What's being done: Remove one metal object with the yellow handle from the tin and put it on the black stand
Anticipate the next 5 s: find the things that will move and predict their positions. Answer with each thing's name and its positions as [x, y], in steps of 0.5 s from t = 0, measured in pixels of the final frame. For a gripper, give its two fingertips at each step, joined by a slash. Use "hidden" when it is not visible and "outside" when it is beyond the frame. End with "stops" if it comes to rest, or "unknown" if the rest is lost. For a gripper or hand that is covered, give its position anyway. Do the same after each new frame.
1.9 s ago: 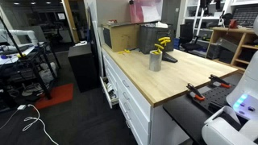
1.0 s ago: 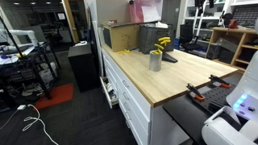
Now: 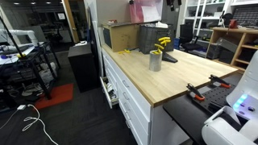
gripper: [179, 5]/[173, 11] [165, 14]/[161, 18] [164, 16]/[160, 20] [156, 28]/[152, 30] [159, 42]/[154, 43] [160, 46]/[156, 47] [157, 46]/[155, 47] [158, 43]/[155, 46] [156, 38]/[157, 41] [158, 46]/[161, 49] [160, 50]/[161, 52]

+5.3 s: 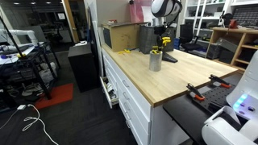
yellow T-handle hex key: [155, 55] [155, 54] [157, 49] [158, 44] [160, 38] [164, 34] [168, 30] [172, 26] [171, 34] [170, 43] [169, 41]
gripper: [159, 51]/[160, 51] [157, 49]/[157, 50] [158, 48]/[157, 48] [161, 42]/[161, 41] [163, 34]/[162, 33] [167, 29]/[166, 28] [171, 26]/[169, 25] [175, 21]/[174, 20] [172, 31]/[171, 30] [171, 38]/[169, 37] [169, 36]/[168, 36]

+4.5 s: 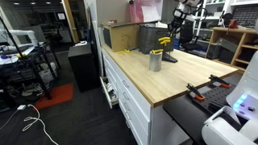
gripper: [171, 38]/[169, 37] [169, 37]/[168, 36] [170, 33]/[168, 33] [169, 34]/[168, 34] [172, 34]/[171, 33] [171, 32]/[170, 32] [170, 33]/[169, 32] [170, 34]/[168, 34] stops

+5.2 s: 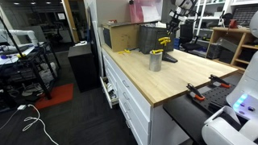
yellow T-handle hex key: [166, 41] [166, 41] [166, 41] [166, 42] [167, 43] [166, 45] [166, 46] stops
gripper: [169, 36]/[167, 35] [170, 36]/[168, 36] [170, 36]/[168, 36] [170, 36]/[168, 36] [170, 37]/[168, 36] [169, 38]/[168, 38] [169, 40]/[168, 39] [169, 40]/[168, 39] [173, 41]/[167, 39] [176, 37]/[168, 34] [179, 33]/[170, 30]

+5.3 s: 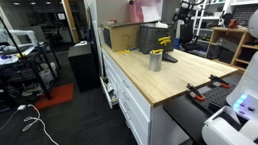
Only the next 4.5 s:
gripper: [183, 29]/[173, 27] [185, 28]/[177, 27] [189, 29]/[183, 29] [193, 28]/[187, 27] stops

